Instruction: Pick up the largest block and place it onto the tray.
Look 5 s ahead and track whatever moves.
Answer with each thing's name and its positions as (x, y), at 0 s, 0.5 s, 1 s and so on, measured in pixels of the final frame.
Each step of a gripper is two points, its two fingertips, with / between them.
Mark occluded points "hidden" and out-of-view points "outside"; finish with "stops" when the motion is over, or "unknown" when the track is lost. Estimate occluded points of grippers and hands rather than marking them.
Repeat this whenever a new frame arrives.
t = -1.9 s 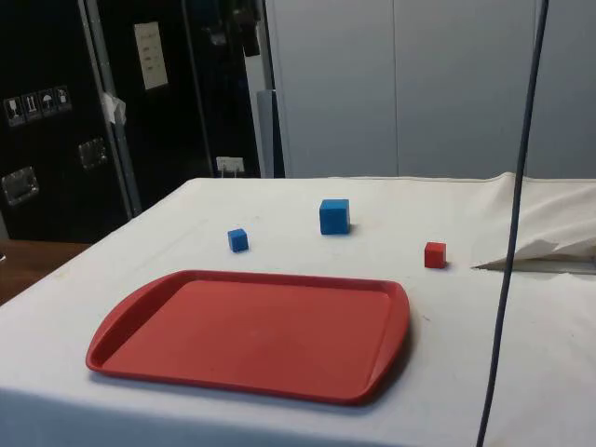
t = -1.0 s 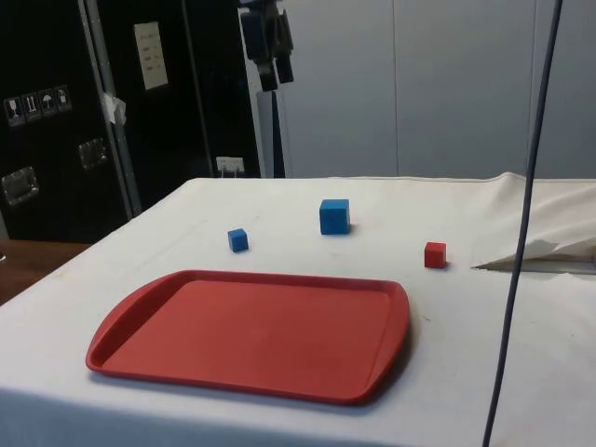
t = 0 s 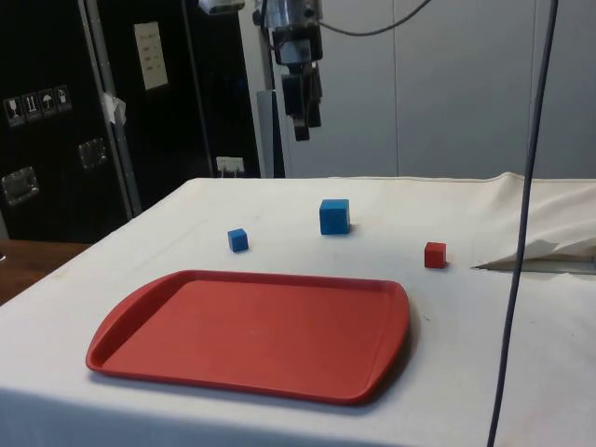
large blue cube: (334, 217) (334, 217) (334, 217) (334, 217) (334, 217) (334, 217) (334, 216) (333, 214) (332, 212) (324, 198) (319, 183)
robot gripper: (302, 139)/(314, 126) (310, 159)/(321, 144) (318, 175)/(329, 158) (324, 190)/(334, 172) (326, 205)/(336, 187) (330, 215)/(338, 197) (330, 218)/(337, 202) (328, 219)/(335, 205) (327, 221)/(333, 208) (319, 207)/(326, 195) (314, 191)/(320, 180)

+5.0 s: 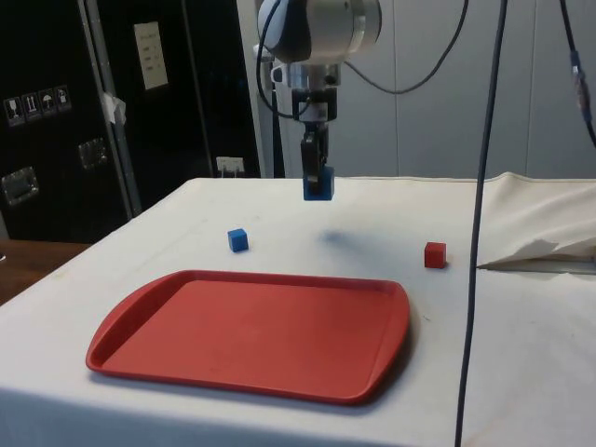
large blue cube: (319, 183) (311, 169) (302, 160) (292, 163) (278, 153) (262, 147) (249, 145) (242, 147) (233, 166) (229, 200) (232, 236)
robot gripper: (314, 191)/(320, 180) (306, 176)/(313, 166) (297, 166)/(304, 157) (287, 170)/(294, 160) (272, 159)/(281, 150) (256, 154)/(265, 145) (243, 153)/(253, 143) (235, 155)/(245, 145) (226, 175)/(237, 163) (221, 211)/(232, 197) (224, 249)/(236, 231)

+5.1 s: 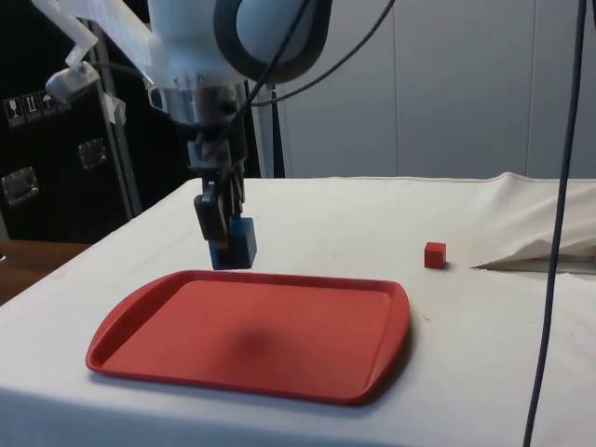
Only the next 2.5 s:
large blue cube: (233, 243) (239, 273) (242, 289) (244, 302) stops
robot gripper: (224, 257)/(237, 238) (231, 288)/(242, 268) (232, 308)/(245, 282) (231, 325)/(248, 291) (224, 315)/(243, 280) (215, 289)/(234, 257)

